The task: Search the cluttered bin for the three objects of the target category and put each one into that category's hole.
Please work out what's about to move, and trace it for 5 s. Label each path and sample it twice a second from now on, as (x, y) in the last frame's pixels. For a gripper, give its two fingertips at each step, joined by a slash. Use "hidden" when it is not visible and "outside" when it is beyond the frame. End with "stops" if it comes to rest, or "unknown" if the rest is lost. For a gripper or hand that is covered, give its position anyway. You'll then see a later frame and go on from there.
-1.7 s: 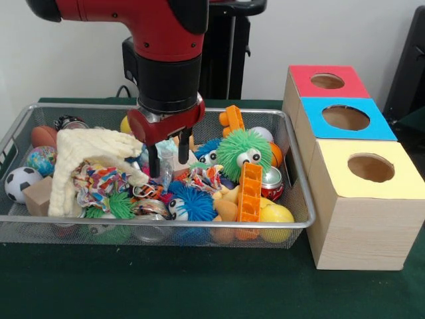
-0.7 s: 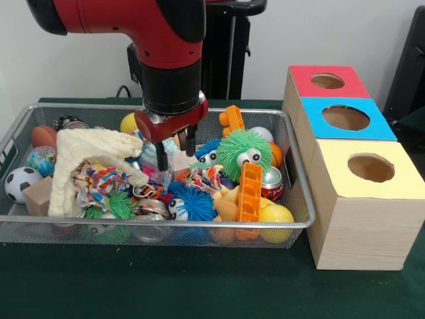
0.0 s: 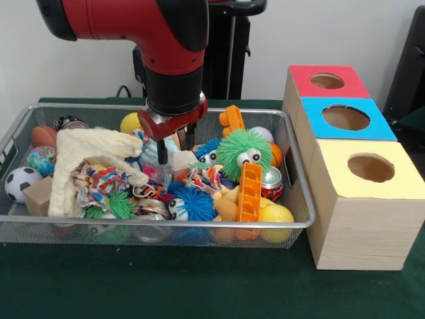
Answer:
crushed clear plastic bottle: (161, 177) (161, 177) (161, 177) (161, 177) (161, 177) (161, 177) (160, 177) (160, 177) (162, 171) (184, 149) (225, 129)
gripper: (186, 152)/(168, 164) (175, 149)/(156, 159) (180, 153)/(162, 164) (175, 160)/(157, 170) (165, 158)/(147, 167) (167, 157)/(149, 166) (171, 159)/(152, 168) (166, 165)/(158, 169) (167, 163)/(160, 166) (187, 138)/(179, 142) (233, 111)/(225, 115)

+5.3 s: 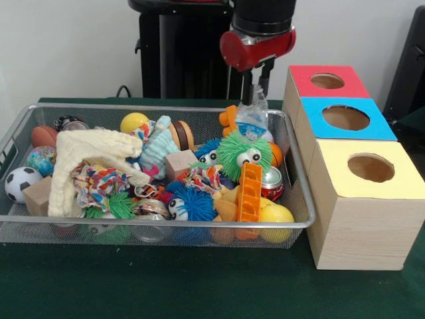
crushed clear plastic bottle: (252, 117) (295, 107) (331, 102) (353, 100) (355, 100) (348, 105) (342, 111) (342, 115) (343, 121) (344, 131) (346, 139)
gripper: (259, 99)/(251, 103) (299, 88)/(292, 92) (334, 84)/(327, 88) (358, 80)/(352, 85) (364, 79)/(357, 84) (353, 86)/(346, 91) (346, 94)/(339, 98) (345, 98)/(339, 102) (345, 104)/(338, 108) (344, 115)/(335, 120) (348, 115)/(332, 124)

